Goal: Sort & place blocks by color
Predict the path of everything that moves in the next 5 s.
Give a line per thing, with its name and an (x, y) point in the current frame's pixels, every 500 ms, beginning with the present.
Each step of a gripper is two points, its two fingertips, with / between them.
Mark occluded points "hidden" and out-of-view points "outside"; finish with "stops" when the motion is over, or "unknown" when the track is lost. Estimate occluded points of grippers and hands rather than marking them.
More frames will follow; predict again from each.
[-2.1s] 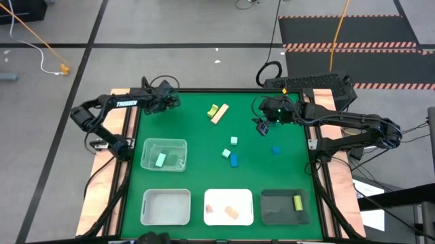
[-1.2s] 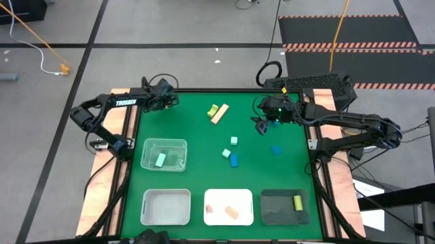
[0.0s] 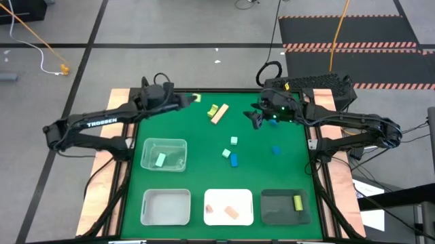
small yellow notched block: (196, 98) (208, 109) (214, 118) (217, 122) (217, 122) (235, 133) (267, 169) (281, 192) (278, 196) (276, 200) (275, 202)
robot's left gripper: (196, 97)/(197, 97) (208, 109)/(208, 109) (216, 118)/(216, 118) (217, 122)/(217, 122) (217, 122)/(217, 122) (218, 121)/(218, 123) (211, 130)/(215, 134) (208, 133)/(213, 139) (211, 134)/(216, 140) (223, 139)/(226, 148) (228, 146)/(228, 156)
robot's right gripper: (244, 112)/(250, 105) (233, 116)/(237, 102) (218, 129)/(221, 113) (216, 128)/(219, 114) (217, 126)/(218, 119) (230, 131)/(231, 126) (273, 177)/(272, 173) (290, 204)/(289, 199) (286, 205)/(286, 195) stops

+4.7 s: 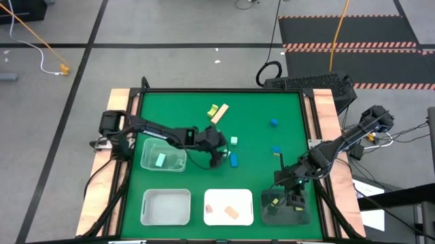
mint green cube: (226, 153) (227, 153) (228, 154) (228, 155) (220, 141) (210, 124) (200, 107) (181, 103) (176, 103) stops
robot's left gripper: (226, 144)/(227, 153) (226, 149)/(226, 158) (231, 150)/(230, 159) (227, 154)/(227, 159) (231, 150)/(231, 155) (207, 144)/(208, 148) (159, 157)/(159, 157) (160, 156)/(161, 157) (165, 154)/(167, 157) (166, 149)/(168, 151) (166, 145)/(169, 148)
robot's right gripper: (288, 205)/(286, 193) (289, 204)/(287, 192) (287, 202)/(285, 190) (287, 202)/(285, 190) (287, 202)/(285, 191) (273, 176)/(274, 166) (272, 145)/(278, 137) (283, 147)/(289, 141) (281, 162)/(287, 157) (274, 155)/(281, 151) (271, 152)/(279, 148)

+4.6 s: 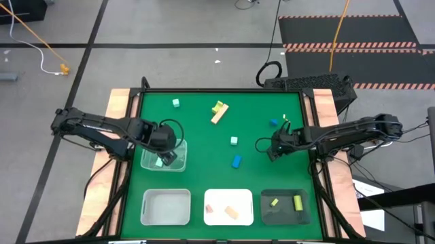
small blue block: hidden hidden hidden (247, 139) (242, 131) (238, 123) (236, 116) (237, 110) (231, 107) (230, 111) (229, 114)
robot's left gripper: (166, 148)/(168, 150) (166, 145)/(169, 147) (169, 141)/(172, 144) (201, 129)/(203, 133) (217, 119)/(218, 124) (221, 115)/(223, 120) (223, 115)/(223, 115) (226, 108)/(229, 122) (228, 102)/(233, 117) (229, 105)/(233, 119) (231, 107)/(234, 121)
robot's right gripper: (272, 152)/(280, 149) (271, 150)/(278, 147) (268, 151)/(272, 149) (242, 136)/(243, 135) (240, 121)/(240, 120) (234, 118)/(233, 117) (234, 115)/(234, 114) (235, 109)/(235, 109) (229, 109)/(228, 108) (228, 111)/(227, 111) (228, 112)/(227, 112)

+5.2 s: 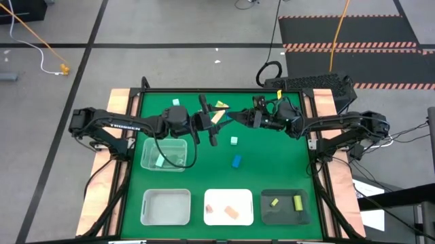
small blue block: (229, 115) (223, 119) (217, 122) hidden hidden hidden hidden hidden (168, 203) stops
blue cube: hidden hidden (274, 123) hidden hidden hidden hidden (274, 123) (271, 121) (260, 123) (250, 125)
robot's left gripper: (231, 109)/(233, 119) (229, 107)/(232, 116) (213, 119)/(216, 128) (182, 154)/(185, 161) (171, 192)/(174, 198) (169, 201)/(174, 207) (168, 201)/(175, 207) (176, 204)/(183, 208) (194, 194)/(200, 199) (207, 177)/(212, 182) (221, 144)/(224, 155)
robot's right gripper: (228, 114)/(227, 113) (231, 116)/(227, 114) (239, 118)/(245, 116) (254, 130)/(262, 123) (265, 130)/(273, 120) (273, 128)/(282, 118) (271, 129)/(280, 121) (269, 125)/(279, 119) (266, 125)/(273, 121) (263, 127)/(265, 126) (243, 127)/(243, 126)

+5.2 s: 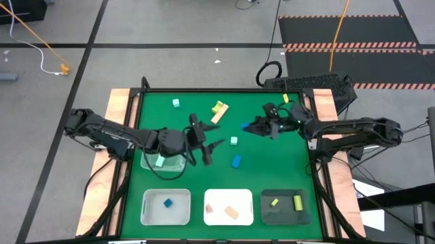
blue cube: (245, 126) (236, 127) (227, 129) (222, 129) (221, 131) (221, 134) (220, 142) (205, 165) (181, 197) hidden hidden
robot's left gripper: (221, 127)/(226, 139) (221, 121)/(226, 133) (222, 121)/(227, 137) (222, 120)/(227, 135) (224, 126)/(226, 135) (224, 131)/(226, 140) (224, 134)/(226, 143) (213, 164)/(214, 172) (182, 210)/(182, 217) (170, 209)/(173, 216) (166, 209)/(171, 215)
robot's right gripper: (243, 128)/(242, 128) (242, 131)/(240, 131) (226, 131)/(225, 131) (218, 132)/(218, 132) (218, 135)/(218, 135) (220, 139)/(217, 139) (228, 135)/(226, 135) (244, 140)/(242, 140) (249, 140)/(246, 139) (248, 143)/(246, 141) (244, 152)/(247, 145)

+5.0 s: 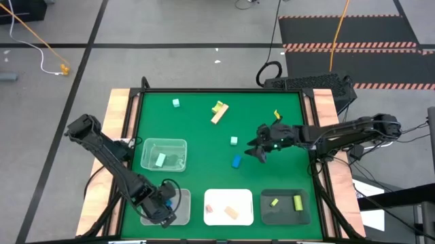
robot's left gripper: (166, 209)/(171, 215) (165, 210)/(172, 214) (164, 210)/(175, 215) (182, 212)/(191, 214) (210, 183)/(216, 188) (221, 148)/(229, 153) (227, 158)/(234, 165) (234, 152)/(242, 161) stops

